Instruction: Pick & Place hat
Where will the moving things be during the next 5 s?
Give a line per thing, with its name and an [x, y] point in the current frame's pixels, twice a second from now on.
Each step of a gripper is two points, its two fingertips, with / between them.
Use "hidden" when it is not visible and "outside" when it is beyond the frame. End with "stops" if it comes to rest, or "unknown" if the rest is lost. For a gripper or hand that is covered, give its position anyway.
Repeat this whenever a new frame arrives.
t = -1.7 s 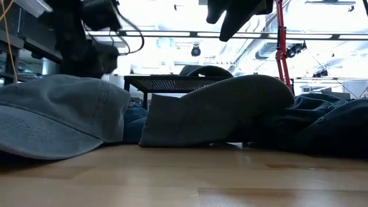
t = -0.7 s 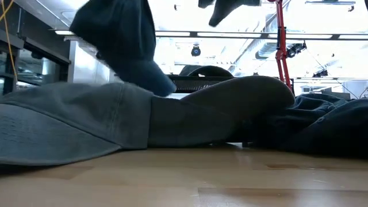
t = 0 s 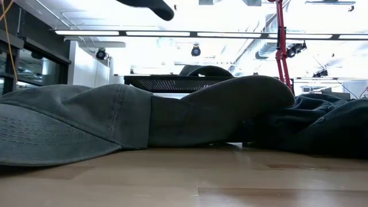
navy blue baseball cap: [143, 2] [138, 6] [133, 9] [134, 10] [155, 4] [163, 2] [171, 2] [186, 1] hidden hidden hidden

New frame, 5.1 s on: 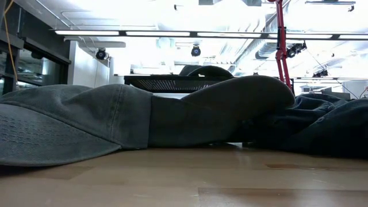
navy blue baseball cap: hidden hidden hidden [169, 6] [170, 5] [172, 5] [172, 4] [168, 4] [163, 6] [156, 14] [151, 28]
robot's left gripper: outside outside outside [169, 1]/outside outside outside outside outside outside outside outside
robot's right gripper: outside outside outside outside outside outside outside outside outside outside/[190, 2] [191, 5]/[197, 8]

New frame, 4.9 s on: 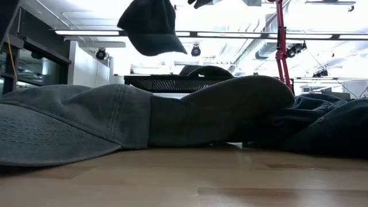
navy blue baseball cap: [151, 25] [153, 40] [156, 54] [158, 59] stops
robot's left gripper: outside [156, 13]/[156, 13] [160, 37]/[160, 37] [167, 44]/[167, 44] [164, 44]/[164, 44] [163, 45]/[163, 45] [164, 43]/[164, 43] [165, 42]/[165, 42] stops
robot's right gripper: [190, 3]/[195, 7] [194, 7]/[199, 11] [196, 11]/[202, 14] [200, 20]/[205, 23] [201, 34]/[205, 36] [186, 40]/[188, 41] [177, 33]/[178, 33] [179, 34]/[179, 34] [178, 35]/[177, 35] [173, 40]/[173, 40] [173, 42]/[173, 42]

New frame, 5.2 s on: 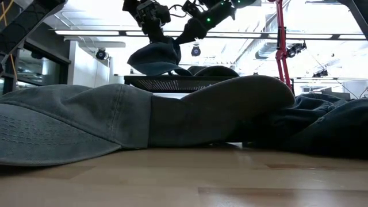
navy blue baseball cap: [157, 58] [156, 57] [157, 56] [161, 55] [163, 60] [163, 63] stops
robot's left gripper: [166, 42]/[166, 41] [157, 31]/[157, 30] [155, 25]/[155, 24] [154, 25]/[155, 24] [155, 25]/[155, 24] [156, 27]/[156, 26] [153, 45]/[154, 44] [158, 52]/[159, 51] [159, 60]/[160, 59] stops
robot's right gripper: [173, 42]/[173, 42] [170, 38]/[170, 38] [168, 35]/[168, 35] [174, 34]/[174, 34] [179, 45]/[179, 45] [174, 46]/[174, 46] [178, 52]/[178, 52] [181, 53]/[181, 53] [180, 50]/[180, 51] [187, 21]/[191, 25] [194, 4]/[197, 7]

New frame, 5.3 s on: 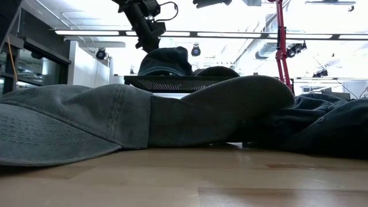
olive green baseball cap: [212, 113] [212, 113] [212, 113] [212, 113] [212, 113] [212, 113] [212, 113] [212, 113] [210, 113] [202, 46] hidden
robot's left gripper: [160, 59]/[161, 59] [156, 43]/[157, 42] [155, 28]/[156, 27] [161, 23]/[161, 22] [140, 14]/[140, 12] outside outside outside outside outside outside
robot's right gripper: [194, 2]/[197, 6] [201, 6]/[203, 10] outside outside/[257, 3] outside/[262, 15] [272, 26]/[258, 38] [261, 68]/[250, 73] [280, 100]/[268, 98] [274, 99]/[273, 99] [262, 2]/[262, 3] outside

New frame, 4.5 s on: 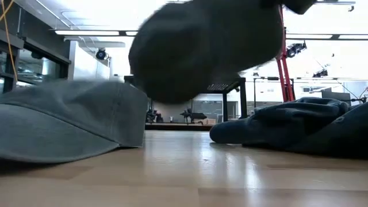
robot's right gripper: [262, 2]/[262, 3] outside outside outside outside outside outside outside outside outside outside

